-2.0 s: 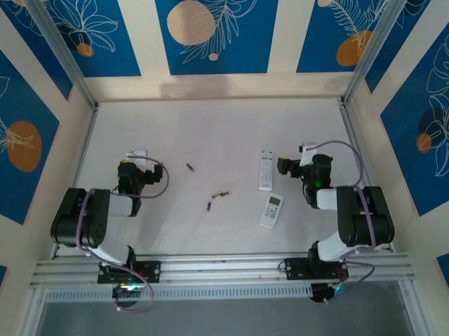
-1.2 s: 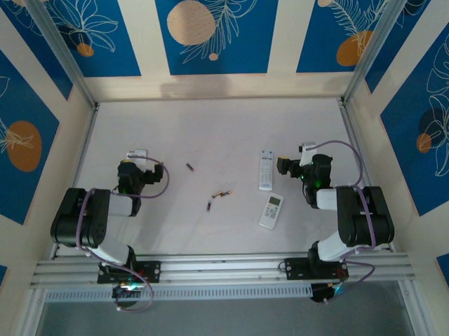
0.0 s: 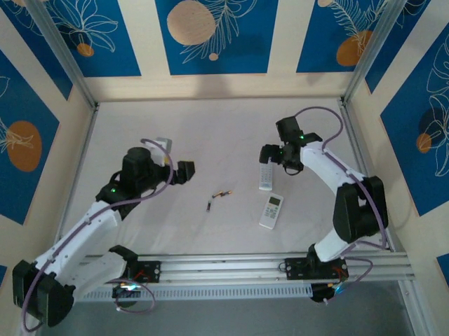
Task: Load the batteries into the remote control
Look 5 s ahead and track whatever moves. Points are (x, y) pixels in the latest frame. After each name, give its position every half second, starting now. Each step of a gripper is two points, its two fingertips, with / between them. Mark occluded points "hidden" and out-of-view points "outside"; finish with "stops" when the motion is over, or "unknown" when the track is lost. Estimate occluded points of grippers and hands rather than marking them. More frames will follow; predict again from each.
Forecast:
long white remote control: (266, 170) (266, 170) (266, 170) (235, 157) (224, 158) (218, 162) (212, 167) (231, 141) (227, 130) (221, 128) (219, 129)
white battery cover: hidden hidden hidden hidden hidden hidden hidden (242, 148) (235, 145) (229, 143) (227, 144)
robot's left gripper: (170, 158)/(192, 162) (173, 171)/(196, 171) (178, 168)/(196, 162) (204, 143)/(216, 137) (219, 144)/(221, 142) (206, 154)/(208, 152) (201, 156)/(203, 154) (193, 144)/(207, 131) (210, 119)/(216, 114) (217, 108)/(217, 107) (215, 113)/(217, 114)
robot's right gripper: (266, 159)/(290, 163) (256, 172)/(274, 173) (261, 172)/(271, 172) (232, 155)/(240, 155) (223, 166)/(231, 165) (215, 168)/(232, 156) (216, 177)/(224, 168) (226, 160)/(231, 158) (231, 133)/(232, 134) (223, 138)/(224, 138) (238, 142)/(249, 154)

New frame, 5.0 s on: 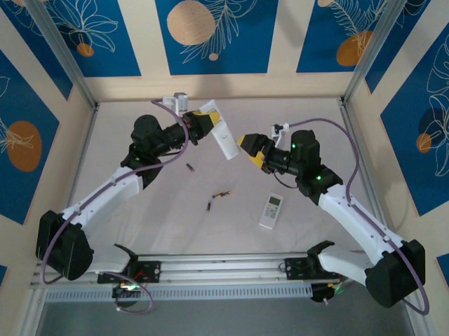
long white remote control: (219, 129) (220, 131) (221, 133) (220, 134) (221, 138) (223, 140) (226, 142) (227, 141) (226, 141) (226, 142) (229, 144)
white battery cover: (227, 144) (227, 145) (227, 147) (227, 148) (226, 150) (227, 152) (230, 154) (230, 153) (229, 153) (230, 154) (233, 157)
robot's left gripper: (215, 113)/(217, 114) (218, 115)/(220, 116) (219, 117)/(221, 118) (219, 119)/(221, 121) (220, 125)/(222, 127) (222, 128)/(225, 131) (228, 130)/(230, 132) (227, 128)/(230, 130) (227, 128)/(229, 130) (227, 129)/(230, 131) (230, 136)/(232, 139)
robot's right gripper: (238, 142)/(248, 154) (228, 141)/(237, 153) (226, 140)/(235, 154) (226, 141)/(234, 155) (227, 145)/(236, 160) (236, 151)/(246, 166) (236, 145)/(246, 162) (231, 146)/(238, 159) (231, 147)/(236, 157) (231, 150)/(237, 161) (232, 157)/(239, 168)

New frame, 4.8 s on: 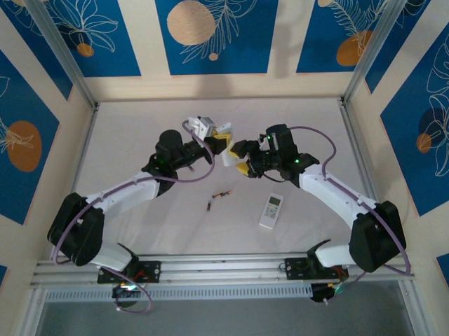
long white remote control: (227, 144) (232, 145) (235, 144) (232, 141) (229, 138) (224, 133) (222, 149) (223, 159) stops
white battery cover: (230, 155) (237, 159) (243, 162) hidden hidden hidden (258, 164) (258, 164) hidden hidden hidden
robot's left gripper: (228, 132)/(230, 135) (234, 140)/(237, 143) (240, 126)/(242, 128) (236, 118)/(238, 119) (228, 118)/(230, 119) (216, 121)/(225, 123) (158, 129)/(174, 130) (156, 140)/(174, 142) (145, 140)/(163, 141) stops
robot's right gripper: (231, 152)/(238, 165) (237, 160)/(244, 172) (259, 169)/(265, 182) (253, 162)/(272, 162) (228, 150)/(245, 135) (222, 142)/(229, 137) (217, 154)/(226, 152) (216, 162)/(230, 160) (194, 152)/(206, 148) (186, 168)/(193, 164) (187, 172)/(192, 169)

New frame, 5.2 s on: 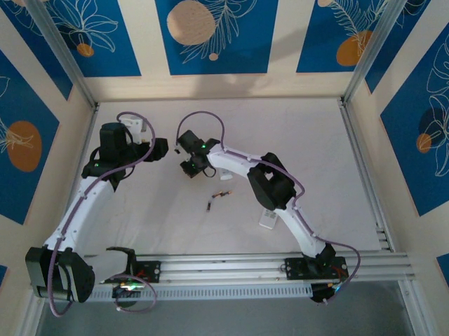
robot's left gripper: (145, 141)/(165, 142) (153, 140)/(172, 142) (176, 149)/(193, 157) (171, 151)/(190, 161) stops
robot's right gripper: (189, 171)/(191, 169) (215, 154)/(218, 153) (228, 171)/(231, 171) (227, 173)/(230, 172) (228, 170)/(232, 170) (227, 169)/(230, 168) (227, 166)/(230, 166) (226, 165)/(230, 164) (224, 167)/(229, 166) (224, 168)/(229, 168) (225, 171)/(229, 171)

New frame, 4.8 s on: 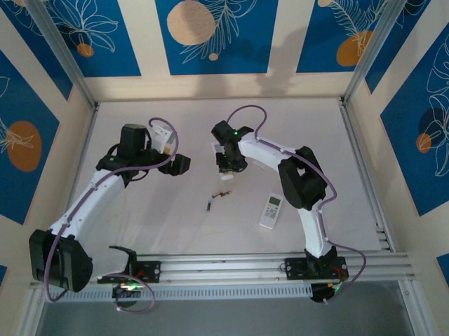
black and copper battery: (226, 193) (226, 193) (226, 193) (226, 193) (226, 193) (226, 193) (226, 193) (226, 193) (226, 193) (227, 195) (234, 188)
robot's right gripper: (224, 171)/(229, 170) (226, 171)/(230, 170) (225, 169)/(230, 168) (227, 170)/(230, 169) (228, 169)/(229, 169) (227, 169)/(229, 169) (226, 158)/(230, 157) (230, 174)/(238, 177) (228, 187)/(235, 192) (229, 191)/(232, 193) (237, 188)/(238, 189)

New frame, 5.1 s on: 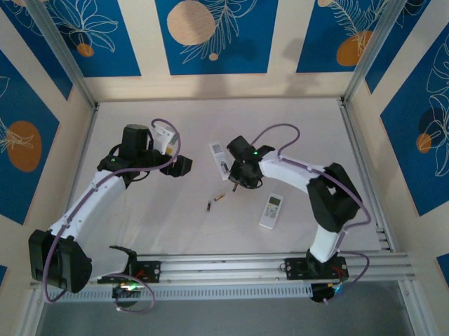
black and copper battery: (236, 186) (227, 169) (224, 165) (225, 167) (225, 169) (225, 168) (225, 168) (225, 168) (225, 168) (225, 168) hidden
robot's right gripper: (238, 181)/(239, 182) (225, 151)/(226, 151) (223, 156)/(224, 155) (221, 161)/(222, 161) (221, 164)/(224, 163) (219, 163)/(225, 161) (219, 154)/(225, 153) (220, 158)/(224, 158) (221, 161)/(224, 161) (221, 163)/(223, 162) (226, 169)/(226, 169)

